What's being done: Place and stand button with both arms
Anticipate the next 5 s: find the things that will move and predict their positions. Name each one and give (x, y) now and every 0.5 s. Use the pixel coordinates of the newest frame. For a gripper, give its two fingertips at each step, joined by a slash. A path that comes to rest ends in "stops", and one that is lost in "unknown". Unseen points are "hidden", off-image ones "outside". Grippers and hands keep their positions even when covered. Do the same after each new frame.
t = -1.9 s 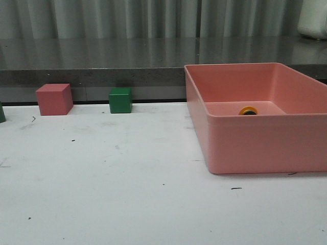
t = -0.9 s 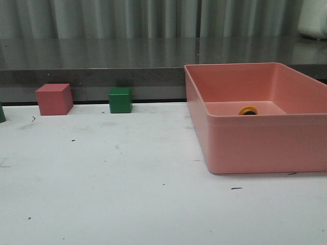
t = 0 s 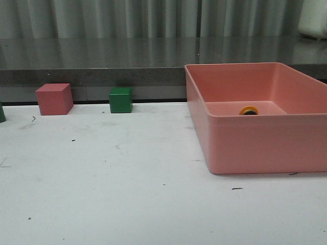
yellow-capped push button: (253, 124) (253, 124) (253, 124) (253, 124) (254, 124) (255, 124) (251, 95) (221, 28) (107, 60) (72, 116) (81, 138)
robot's right gripper: outside outside outside (252, 65)/(290, 67) (235, 115)/(269, 118) (240, 130)/(261, 132) (241, 116)/(260, 117) (214, 20)/(235, 24) (66, 71)/(95, 74) (64, 134)/(88, 135) (70, 153)/(93, 155)

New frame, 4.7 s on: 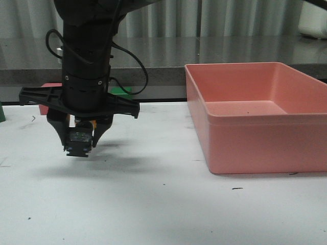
yellow-capped push button: (81, 135) (82, 141) (83, 146) (83, 150) stops
robot's left gripper: outside outside outside outside outside outside outside outside outside (29, 88)/(71, 81) (59, 136)/(98, 132)
robot's right gripper: (68, 143)/(91, 145) (70, 154)/(93, 156) (58, 126)/(91, 131) (87, 28)/(88, 28) outside outside outside outside stops

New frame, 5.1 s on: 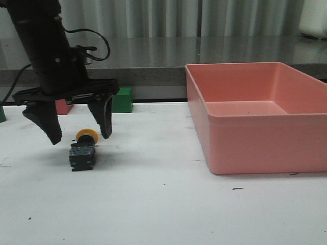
yellow-capped push button: (83, 150) (83, 150) (74, 128) (66, 106) (59, 90) (60, 104) (63, 135) (64, 140) stops
robot's left gripper: (64, 143)/(102, 138) (73, 156)/(107, 151) (78, 155)/(96, 153) (71, 102)/(88, 101) (58, 87)/(74, 86) (58, 104)/(74, 105) (60, 137)/(76, 139) (52, 129)/(80, 133) (61, 88)/(90, 92) (4, 39)/(36, 41) outside

